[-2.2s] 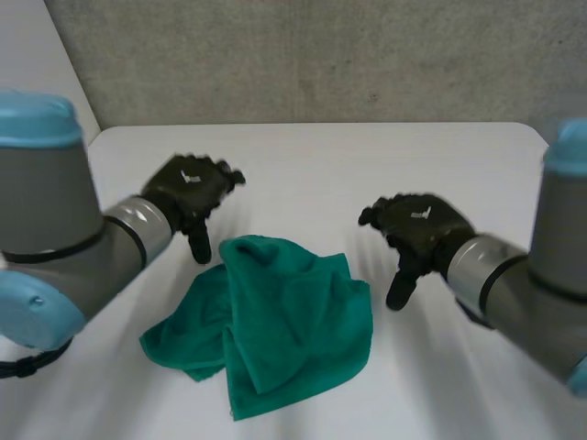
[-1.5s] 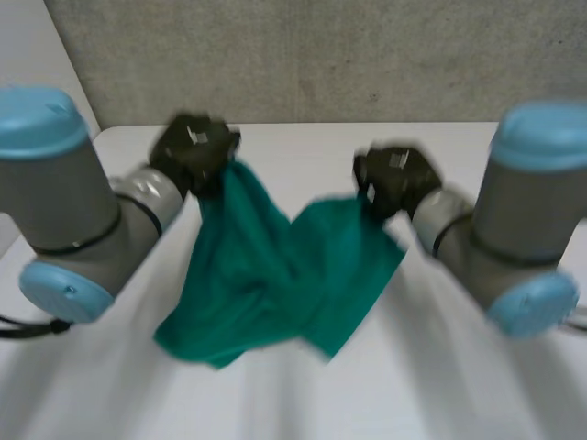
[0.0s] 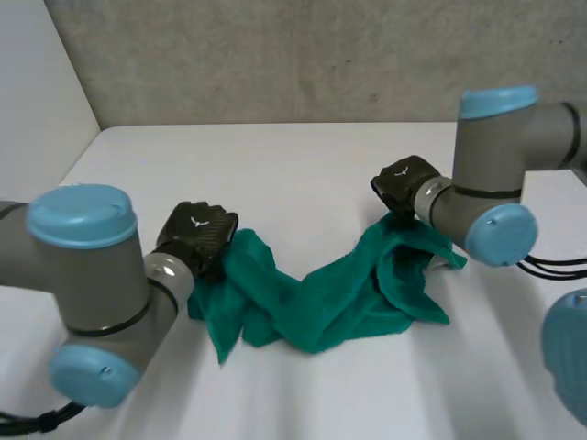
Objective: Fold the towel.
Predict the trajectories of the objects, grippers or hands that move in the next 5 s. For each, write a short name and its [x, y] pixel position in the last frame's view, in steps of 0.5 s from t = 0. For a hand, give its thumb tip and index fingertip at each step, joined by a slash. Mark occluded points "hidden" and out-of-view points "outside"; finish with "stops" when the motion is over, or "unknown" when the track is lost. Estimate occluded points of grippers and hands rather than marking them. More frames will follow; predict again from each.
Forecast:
green towel: [323, 290] [318, 294] [323, 290] [332, 283] [334, 281] [334, 281] [332, 281] [330, 280] [333, 277] [339, 273] [337, 272]
left hand: [216, 278]/[229, 247] [209, 280]/[225, 211] [207, 284]/[224, 208] [206, 288]/[224, 213] [203, 292]/[222, 217] [203, 294]/[221, 219] [202, 296]/[221, 221] [202, 299]/[221, 223] [200, 301]/[218, 222] [216, 291]/[216, 235] [212, 274]/[212, 248]
right hand: [402, 220]/[385, 202] [421, 272]/[364, 223] [443, 256]/[395, 206] [466, 223]/[440, 179] [479, 260]/[457, 210] [453, 303]/[430, 256] [441, 300]/[422, 263] [433, 286]/[420, 260] [469, 230]/[453, 203] [500, 234]/[486, 208] [505, 233]/[488, 207]

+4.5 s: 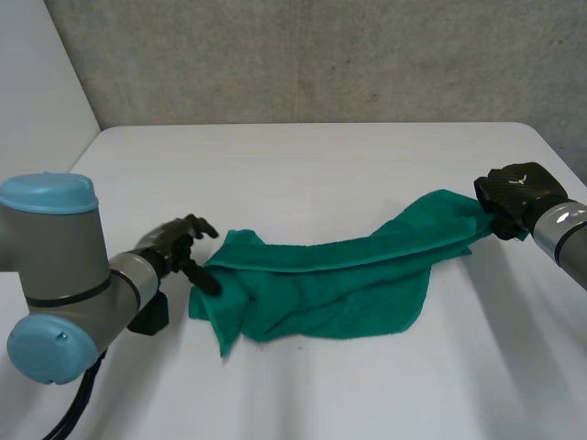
green towel: [339, 273] [337, 272] [328, 209] [305, 170] [294, 208] [294, 217] [300, 219] [310, 155] [306, 117] [309, 246] [329, 263]
left hand: [216, 291]/[216, 235] [212, 274]/[212, 248] [176, 171]/[187, 143] [161, 170]/[175, 140] [151, 268]/[169, 221] [105, 256]/[124, 204] [87, 209]/[105, 173] [117, 158]/[129, 129] [113, 176]/[127, 138] [134, 282]/[152, 246] [161, 250]/[178, 217]
right hand: [500, 234]/[486, 208] [505, 233]/[488, 207] [517, 132]/[498, 109] [478, 130]/[461, 104] [472, 227]/[456, 199] [514, 221]/[495, 192] [529, 190]/[509, 163] [515, 142]/[497, 115] [510, 154]/[488, 123] [501, 268]/[473, 241] [508, 255]/[480, 219]

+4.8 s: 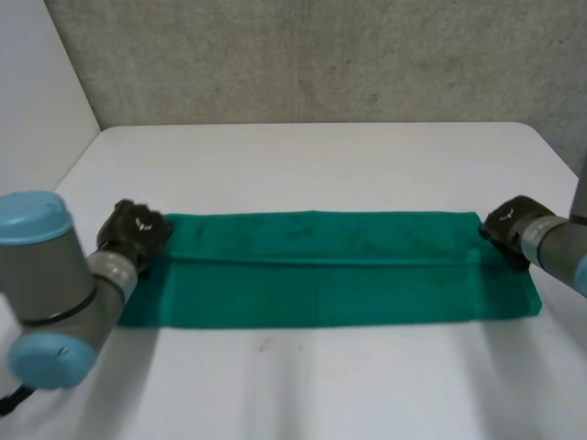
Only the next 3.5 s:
green towel: [326, 269] [335, 254] [350, 255] [365, 256] [396, 263] [364, 265] [351, 265] [351, 263]
left hand: [147, 272]/[165, 241] [182, 215]/[196, 181] [175, 232]/[187, 177] [169, 248]/[177, 173] [181, 251]/[191, 166] [218, 240]/[236, 153] [265, 265]/[286, 186] [249, 274]/[272, 193]
right hand: [520, 267]/[490, 238] [489, 238]/[464, 190] [528, 245]/[508, 205] [568, 252]/[553, 221] outside [391, 262]/[350, 195] [425, 291]/[395, 237] [456, 284]/[437, 249]

